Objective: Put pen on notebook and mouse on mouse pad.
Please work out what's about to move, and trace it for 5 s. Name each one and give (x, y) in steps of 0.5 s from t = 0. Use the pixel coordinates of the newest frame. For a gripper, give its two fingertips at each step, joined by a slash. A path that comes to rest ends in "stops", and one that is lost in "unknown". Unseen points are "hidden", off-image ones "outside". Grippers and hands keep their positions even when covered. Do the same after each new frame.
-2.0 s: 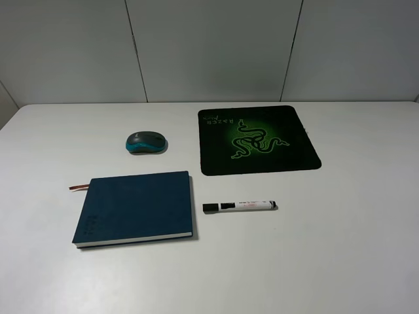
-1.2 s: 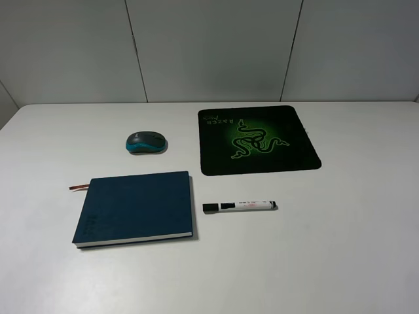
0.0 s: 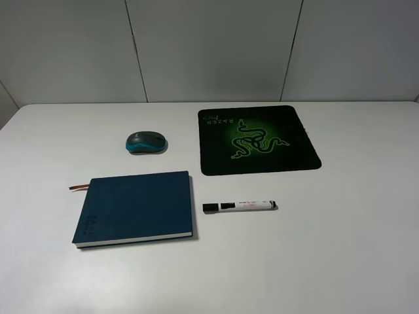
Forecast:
left gripper: outside (52, 178)/(57, 168) (114, 187)/(119, 173) (175, 196)/(181, 177) (214, 210)/(226, 188) (232, 221)/(247, 201) (242, 226)/(258, 208) (244, 232)/(258, 217) (243, 230)/(255, 215) (248, 223)/(249, 210) (247, 217)/(247, 204)

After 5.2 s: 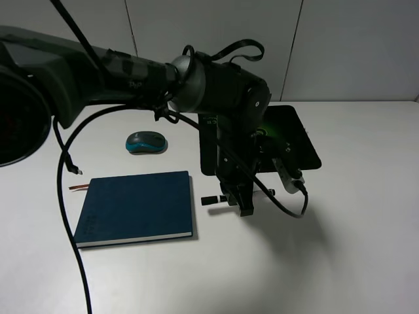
white marker pen with black cap: (238, 197) (238, 172) (203, 173) (158, 181) (125, 187) (117, 187) (118, 185) (125, 194) (130, 200) stops
left gripper: (247, 214)/(246, 201) (249, 185)/(247, 174) (207, 185)/(207, 174) (155, 192)/(156, 181) (115, 198)/(118, 188) (106, 199)/(109, 188) (108, 196)/(111, 186) (116, 204)/(119, 195) (123, 212)/(125, 201) (127, 217)/(126, 200) (130, 223)/(127, 200)

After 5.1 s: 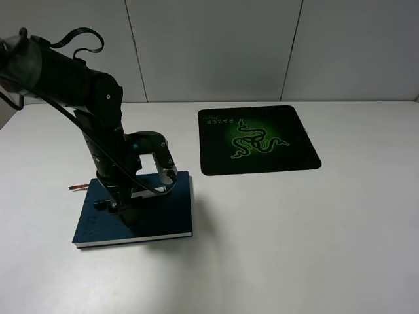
left gripper: (131, 224)/(127, 200) (130, 219)/(131, 196) (117, 202)/(121, 179) (89, 181)/(86, 149) outside outside outside outside outside outside outside

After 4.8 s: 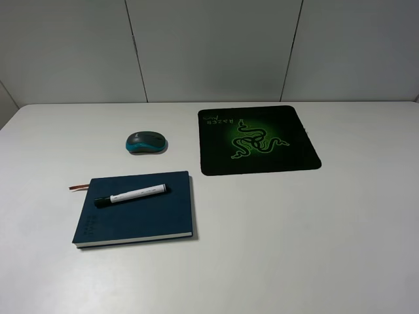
right gripper: outside outside outside outside outside (351, 102)/(347, 90) (281, 110)/(289, 98) (218, 125)/(230, 111) (178, 141)/(186, 126) (162, 141)/(170, 130) (151, 144)/(161, 134)

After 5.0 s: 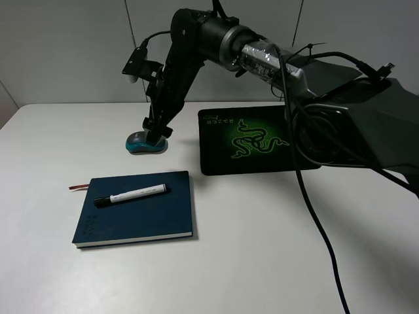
teal and grey computer mouse: (146, 142) (146, 142) (146, 142) (146, 142) (146, 142) (145, 143) (145, 143) (158, 138) (180, 129) (202, 121) (221, 113)
right gripper: (151, 145)/(160, 135) (142, 144)/(152, 135) (138, 147)/(148, 136) (137, 153)/(147, 138) (136, 158)/(146, 140) (141, 158)/(147, 139) (145, 156)/(148, 138) (157, 150)/(162, 133) (177, 139)/(183, 125) (197, 129)/(205, 116) (214, 120)/(223, 109)

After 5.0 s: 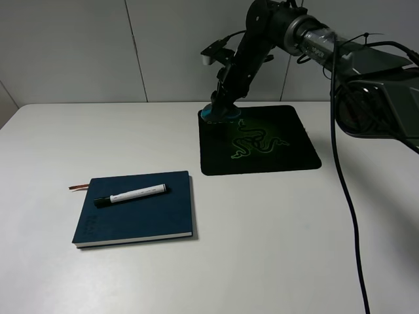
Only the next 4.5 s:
teal and grey computer mouse: (221, 113) (229, 113) (240, 114) (249, 121) (251, 126) (253, 126) (254, 129) (258, 135) stops
right gripper: (214, 120)/(223, 109) (220, 120)/(234, 109) (230, 120)/(247, 112) (239, 128)/(259, 118) (241, 134)/(260, 123) (242, 134)/(262, 122) (241, 134)/(266, 121) (237, 130)/(271, 113) (239, 111)/(274, 96) (253, 103)/(290, 86)

